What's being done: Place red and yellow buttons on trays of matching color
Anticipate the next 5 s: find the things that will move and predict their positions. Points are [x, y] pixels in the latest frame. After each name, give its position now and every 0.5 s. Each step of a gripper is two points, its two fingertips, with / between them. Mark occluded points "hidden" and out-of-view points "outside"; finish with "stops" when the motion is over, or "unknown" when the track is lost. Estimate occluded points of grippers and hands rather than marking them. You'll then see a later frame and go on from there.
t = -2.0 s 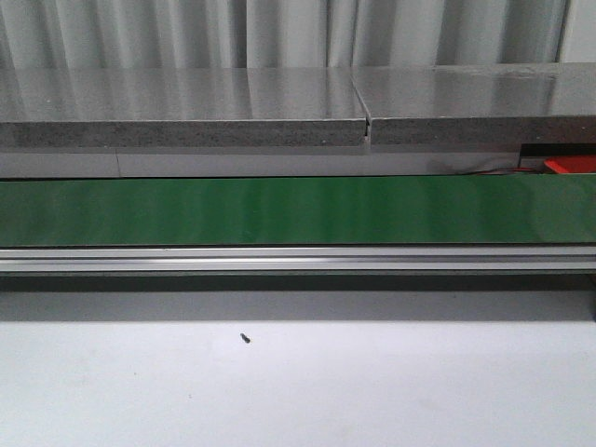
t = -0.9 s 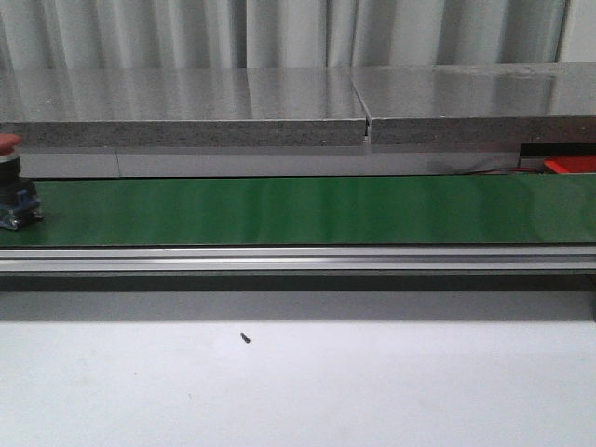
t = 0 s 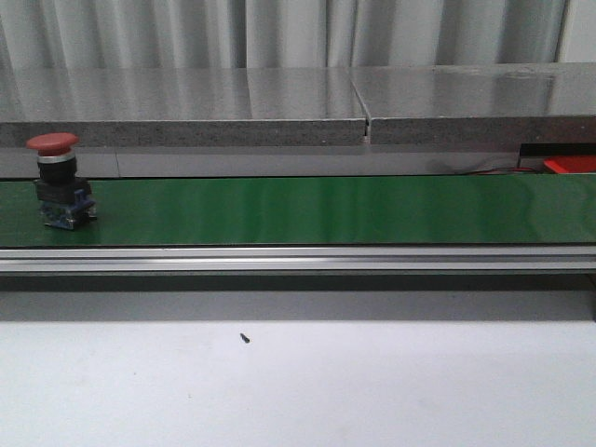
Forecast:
red push button: [61, 182] [92, 181] [123, 181] [154, 181] [182, 180] [213, 180] [244, 180] [274, 180] [305, 179] [336, 179] [361, 167]
yellow push button: hidden hidden hidden hidden hidden [2, 204] [10, 183] [31, 182] [58, 181] [88, 181] [117, 181]
robot's right gripper: outside outside outside outside outside outside outside outside [388, 33]/[448, 46] [328, 125]/[383, 129] [342, 167]/[369, 165]

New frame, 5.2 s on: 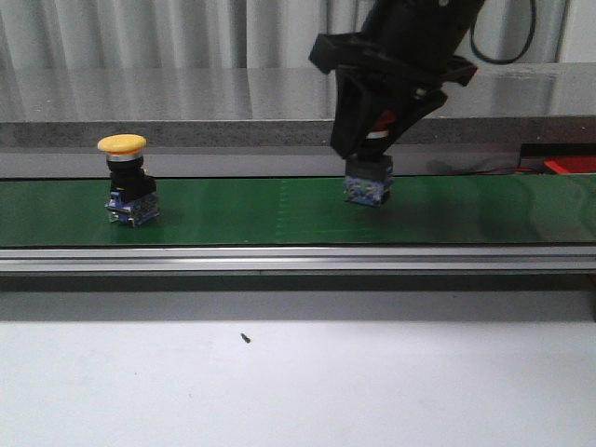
yellow push button: [128, 181] [158, 180] [187, 180] [216, 180] [243, 179] [271, 179] [301, 178] [331, 178] [362, 178] [395, 178] [427, 177]
robot's right gripper: [349, 147]/[377, 147] [538, 60]/[574, 61] outside outside outside outside outside outside outside [581, 102]/outside [491, 150]/[531, 149]

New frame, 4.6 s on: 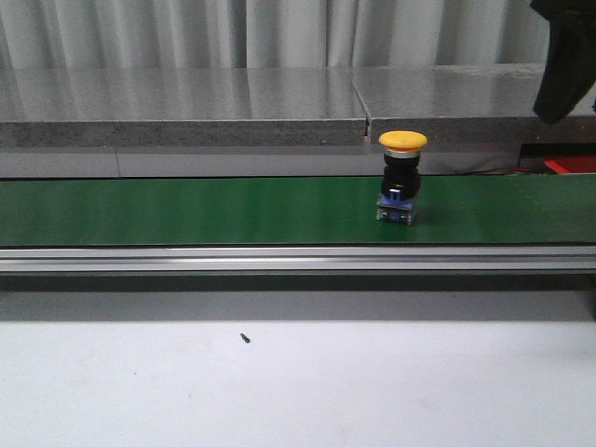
yellow push button: [401, 178] [433, 177] [458, 177] [522, 123] hidden hidden hidden hidden hidden hidden hidden
robot's right gripper: [560, 110]/outside [476, 151]/[514, 149] [437, 166]/[468, 164] [465, 128]/[493, 128] outside outside outside outside outside outside outside

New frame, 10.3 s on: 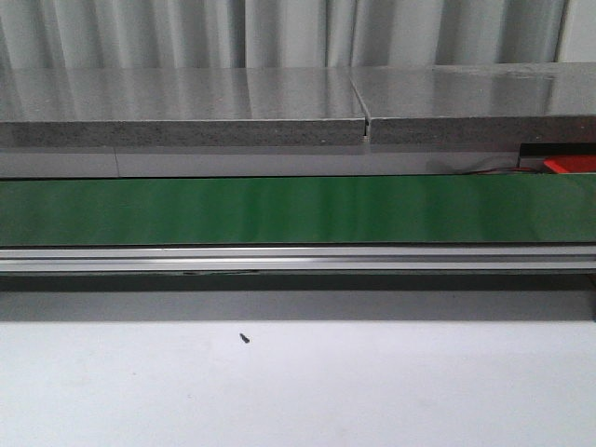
red push button: hidden hidden hidden hidden hidden hidden hidden hidden [3, 196] [8, 180] [30, 179]

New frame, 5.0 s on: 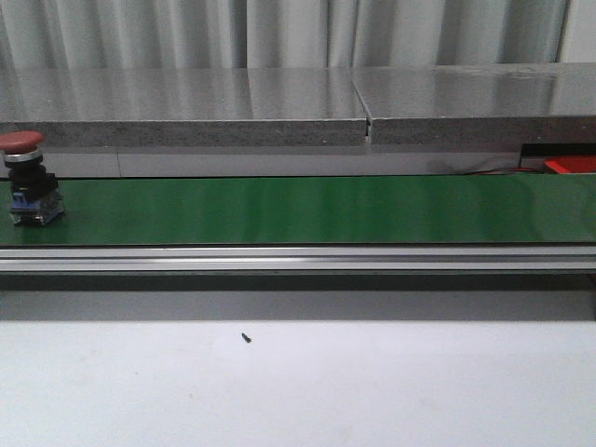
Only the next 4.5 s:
red push button: [30, 179] [57, 178] [85, 178] [111, 177] [137, 177] [162, 177] [186, 177] [214, 177] [243, 177] [266, 177]

